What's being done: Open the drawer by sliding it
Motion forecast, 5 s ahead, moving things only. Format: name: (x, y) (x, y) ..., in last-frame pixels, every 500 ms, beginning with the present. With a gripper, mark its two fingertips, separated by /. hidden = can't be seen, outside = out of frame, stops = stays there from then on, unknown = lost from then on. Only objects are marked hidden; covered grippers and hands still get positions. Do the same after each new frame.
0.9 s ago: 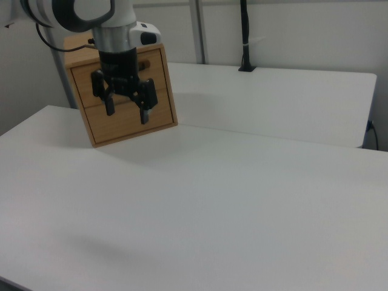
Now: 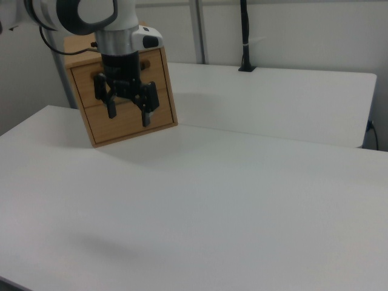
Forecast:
wooden drawer with dark handle: (120, 78) (120, 78) (120, 78) (120, 78) (120, 78) (120, 78) (120, 78) (122, 82) (123, 85) (125, 89) (126, 92)
gripper: (146, 125)/(116, 118) (147, 127)/(116, 120) (139, 125)/(111, 111) (148, 105)/(134, 83) (132, 95)/(123, 73) (125, 90)/(118, 68) (126, 85)/(120, 65) (124, 77)/(123, 73) (126, 78)/(124, 74) (130, 92)/(129, 88) (132, 100)/(131, 96)

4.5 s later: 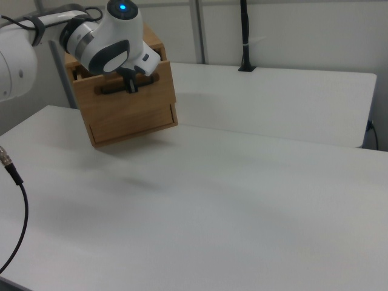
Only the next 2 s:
wooden drawer with dark handle: (125, 89) (126, 92) (127, 95) stops
gripper: (130, 91)/(129, 87) (132, 99)/(131, 95) (128, 102)/(124, 90) (146, 121)/(128, 105) (155, 124)/(132, 116)

